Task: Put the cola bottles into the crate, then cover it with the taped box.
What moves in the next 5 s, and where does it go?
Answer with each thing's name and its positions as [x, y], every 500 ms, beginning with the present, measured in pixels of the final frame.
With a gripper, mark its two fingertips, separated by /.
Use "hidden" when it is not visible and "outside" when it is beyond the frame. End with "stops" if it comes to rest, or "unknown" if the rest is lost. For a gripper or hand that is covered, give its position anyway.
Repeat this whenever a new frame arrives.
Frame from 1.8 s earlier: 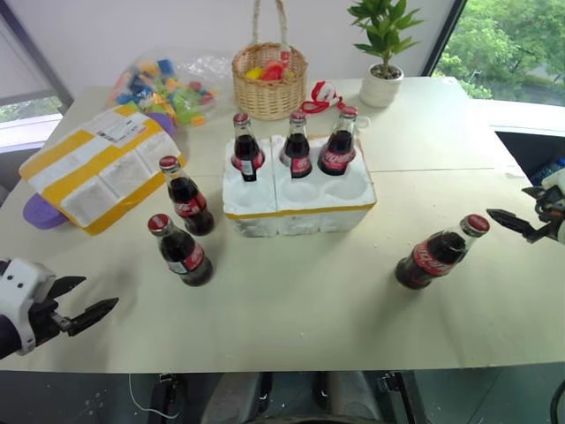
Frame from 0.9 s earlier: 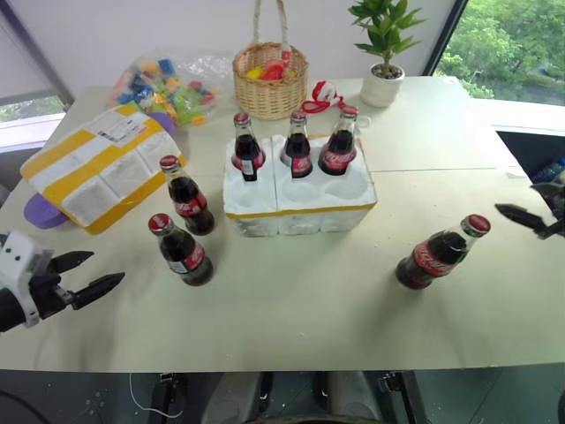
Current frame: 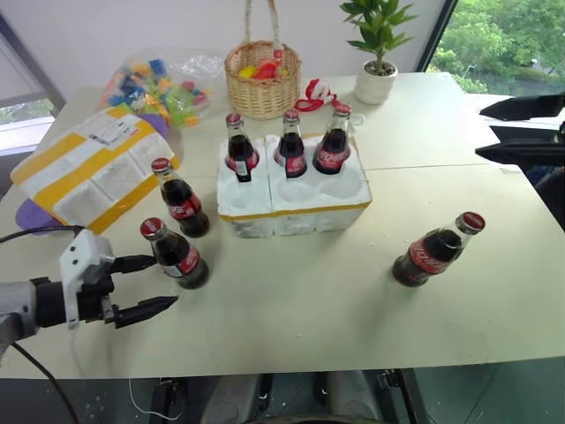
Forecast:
glass cola bottle: [181, 252] [181, 252] [194, 260] [216, 245] [252, 213] [279, 185] [286, 166] [293, 151] [297, 164] [301, 176] [302, 178]
left gripper: [160, 259]/[178, 298] [172, 250]/[194, 283] [193, 255]/[214, 284] [215, 243]/[231, 275] [255, 212]/[270, 245] [285, 185]/[300, 218] [286, 169]/[305, 196] [290, 156]/[312, 178] [297, 166]/[317, 188] [289, 173]/[311, 203] [219, 211]/[237, 252]
right gripper: [479, 113]/[475, 151] [472, 116]/[470, 153] [462, 123]/[458, 158] [456, 132]/[450, 166] [455, 136]/[446, 169] [453, 140]/[442, 171] [456, 142]/[443, 171] [459, 144]/[444, 172] [458, 151]/[442, 178] [456, 146]/[440, 176] [446, 141]/[434, 172]

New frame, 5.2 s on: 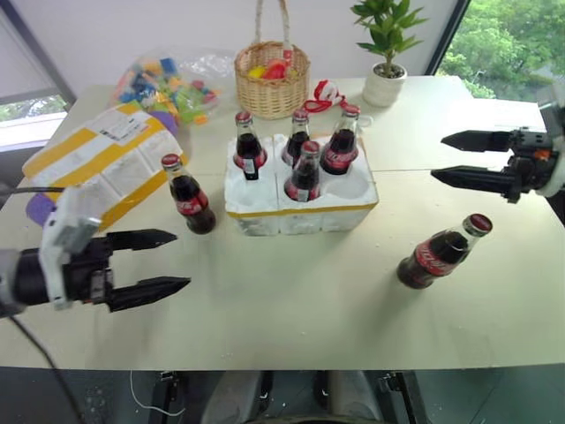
glass cola bottle: [188, 198] [188, 198] [187, 198] [185, 198] [203, 128] [245, 147] [250, 175] [251, 181] stops
glass cola bottle: [439, 254] [439, 254] [439, 254] [439, 254] [439, 254] [439, 254] [439, 254] [439, 254] [439, 254] [439, 254] [442, 235]
left gripper: [177, 237]/[191, 280] [151, 201]/[178, 224] [173, 194]/[195, 215] [186, 190]/[204, 208] [210, 126]/[227, 158] [247, 144]/[260, 170] [241, 145]/[249, 179] [234, 161]/[228, 204] [245, 173]/[232, 220] [253, 181]/[239, 228] [258, 179]/[245, 226]
right gripper: [441, 140]/[431, 172] [435, 135]/[426, 167] [435, 136]/[426, 169] [435, 137]/[426, 170] [440, 140]/[429, 172] [455, 150]/[440, 180] [483, 141]/[457, 167] [550, 233]/[522, 258] [517, 254]/[484, 274] [454, 240]/[424, 260] [440, 226]/[411, 241]

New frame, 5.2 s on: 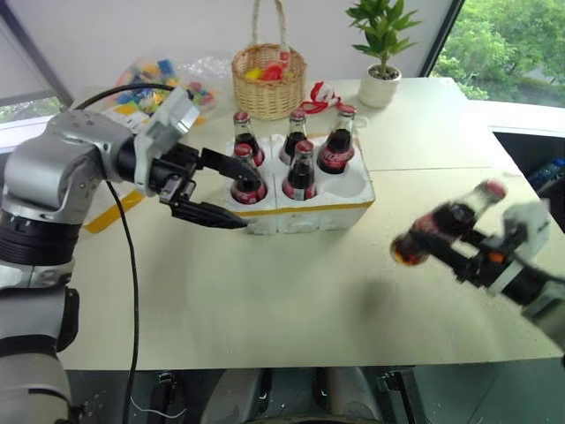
glass cola bottle: [444, 225] [410, 120] [363, 145] [352, 168] [349, 175] stops
white foam box with yellow tape: [102, 167] [102, 167] [102, 167] [102, 167] [102, 167] [102, 167] [103, 164] [105, 161] [132, 150] [202, 136] [272, 122]
left gripper: [260, 178]/[248, 223] [255, 165]/[251, 211] [242, 158]/[247, 204] [237, 153]/[245, 199] [157, 156]/[181, 179] [45, 198]/[64, 214] [32, 201]/[45, 220] [45, 194]/[53, 216] [67, 173]/[73, 200] [117, 143]/[121, 175] [166, 112]/[170, 151]
right gripper: [439, 221]/[410, 232] [404, 125]/[376, 142] [361, 148]/[337, 166] [351, 156]/[330, 181] [389, 139]/[368, 169] [444, 141]/[424, 174] [464, 137]/[443, 172] [474, 131]/[451, 166] [484, 134]/[459, 166] [493, 141]/[464, 169] [501, 148]/[470, 173]

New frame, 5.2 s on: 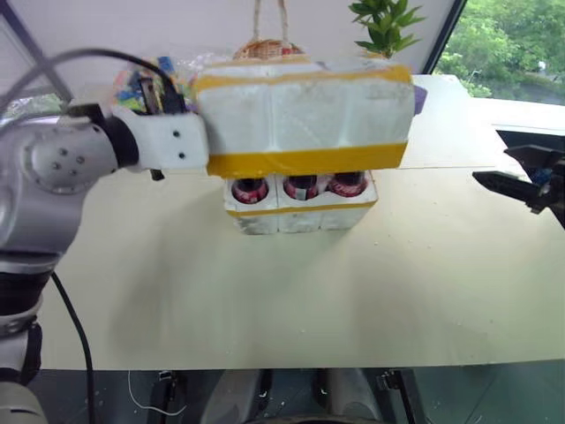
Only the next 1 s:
white foam box with yellow tape: [300, 117] [300, 134] [299, 145]
left gripper: [186, 100]/[189, 141] [183, 143]/[185, 182] [170, 187]/[170, 228]

